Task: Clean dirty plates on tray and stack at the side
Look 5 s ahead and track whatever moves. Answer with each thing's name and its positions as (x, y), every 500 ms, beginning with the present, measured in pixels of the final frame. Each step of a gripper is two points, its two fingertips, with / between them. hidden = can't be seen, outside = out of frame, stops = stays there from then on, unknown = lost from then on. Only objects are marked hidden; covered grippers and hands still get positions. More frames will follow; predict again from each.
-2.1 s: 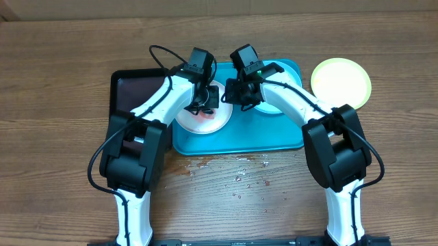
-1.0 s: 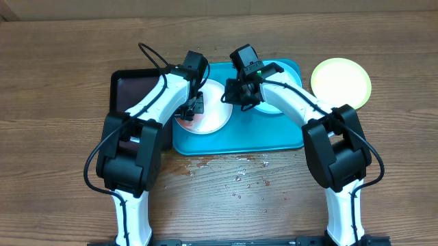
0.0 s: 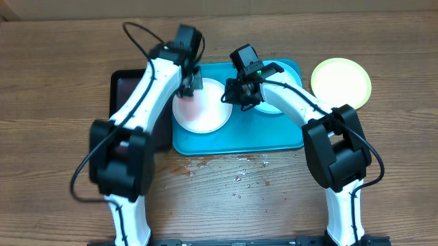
green and pink sponge: (185, 93) (163, 107) (145, 122) (143, 119) stops
pale pink plate: (202, 105) (202, 105) (202, 105) (202, 105) (202, 105) (206, 97) (212, 88) (217, 79) (232, 63) (243, 48) (240, 49)
robot's left gripper: (184, 84)/(185, 84) (133, 83)/(133, 83) (139, 114)/(152, 110) (132, 101)/(155, 92) (128, 84)/(155, 74) (128, 84)/(155, 74) (128, 85)/(155, 75) (128, 85)/(155, 75) (127, 81)/(156, 70) (127, 77)/(156, 66) (118, 59)/(153, 54)
robot's right gripper: (233, 98)/(234, 98) (233, 98)/(233, 98) (233, 98)/(234, 98) (234, 98)/(234, 98) (230, 101)/(237, 101) (228, 102)/(235, 102) (232, 101)/(232, 101) (243, 78)/(244, 78) (269, 53)/(270, 53) (260, 50)/(260, 50) (256, 51)/(256, 51)

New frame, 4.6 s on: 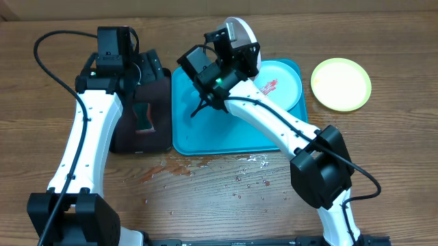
pale pink plate: (242, 48) (240, 50) (236, 55) (228, 68) (252, 64) (320, 49) (350, 61) (344, 75) (341, 83) stops
robot's left gripper: (126, 73)/(156, 62) (111, 58)/(146, 53) (77, 62)/(116, 59) stops
robot's right gripper: (258, 50)/(258, 50) (256, 51)/(256, 51) (253, 54)/(253, 54) (249, 58)/(249, 58) (271, 58)/(271, 58) (377, 55)/(377, 55) (380, 76)/(380, 77) (377, 87)/(377, 87) (368, 93)/(377, 99) (322, 78)/(332, 83) (277, 86)/(302, 100)

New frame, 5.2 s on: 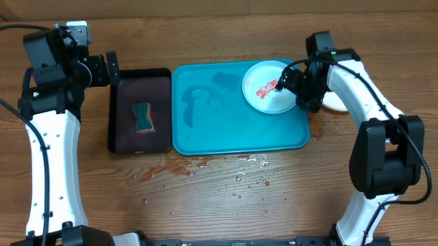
light blue plate: (272, 87) (270, 87) (264, 88) (255, 96) (239, 103) stops
robot's left gripper: (77, 62)/(116, 59) (77, 62)/(116, 59) (77, 62)/(116, 59) (77, 62)/(116, 59) (77, 62)/(116, 59) (77, 62)/(116, 59) (78, 64)/(116, 60) (96, 82)/(127, 75) (128, 102)/(148, 96) (129, 106)/(147, 100) (134, 113)/(152, 107)
robot's right gripper: (278, 93)/(301, 107) (283, 95)/(296, 105) (289, 102)/(289, 102) (278, 109)/(278, 109) (264, 110)/(272, 113) (258, 85)/(284, 91) (260, 64)/(293, 63) (260, 65)/(293, 63) (261, 61)/(294, 59) stops

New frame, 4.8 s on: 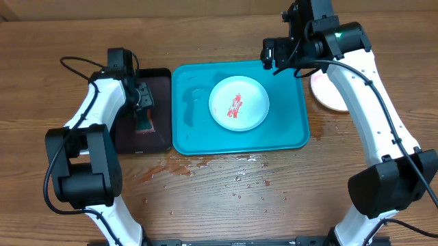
green and pink sponge: (143, 118) (143, 119) (142, 117) (139, 112) (136, 107) (138, 108) (139, 109) (143, 108) (158, 102) (181, 100) (210, 100)
robot's left gripper: (132, 110)/(150, 104) (136, 112)/(154, 106) (145, 111)/(147, 110) (146, 115)/(146, 115) (135, 95)/(135, 95) (138, 96)/(138, 96) (138, 95)/(139, 95) (139, 96)/(139, 96) (153, 95)/(153, 95) (196, 77)/(196, 77) (222, 84)/(222, 84)
robot's right gripper: (262, 60)/(295, 58) (262, 58)/(295, 56) (262, 58)/(295, 56) (261, 57)/(295, 55) (261, 57)/(295, 55) (261, 57)/(295, 55) (262, 72)/(294, 70) (260, 95)/(288, 95) (264, 101)/(281, 102) (265, 102)/(265, 102) (261, 99)/(261, 99)

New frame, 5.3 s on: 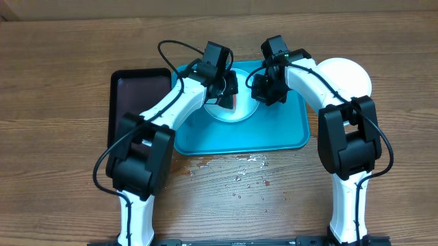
green and pink sponge: (227, 100) (223, 99) (220, 97) (216, 95) (220, 100) (220, 107) (218, 112) (218, 110) (218, 107) (216, 111) (207, 110)
light blue plate: (231, 95) (229, 96) (227, 98) (224, 99) stops
robot's left gripper: (231, 86)/(231, 86) (223, 94)/(223, 94) (208, 82)/(208, 82) (219, 80)/(219, 80) (227, 88)/(227, 88) (230, 95)/(230, 95) (218, 98)/(219, 98) (210, 85)/(210, 85) (228, 90)/(228, 90) (227, 107)/(227, 107) (208, 101)/(208, 101)
robot's right gripper: (260, 100)/(260, 100) (255, 102)/(255, 102) (254, 103)/(255, 103) stops

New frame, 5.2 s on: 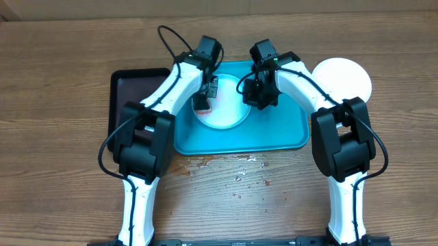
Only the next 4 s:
green and pink sponge: (202, 105) (203, 98) (217, 101) (222, 108) (222, 112) (223, 112) (222, 111) (212, 105) (204, 97)
robot's left gripper: (200, 91)/(200, 91) (210, 83)/(210, 83) (231, 88)/(231, 88) (232, 102)/(232, 102) (232, 107)/(232, 107) (232, 106)/(232, 106) (228, 97)/(228, 97) (202, 89)/(202, 89) (201, 88)/(201, 88)

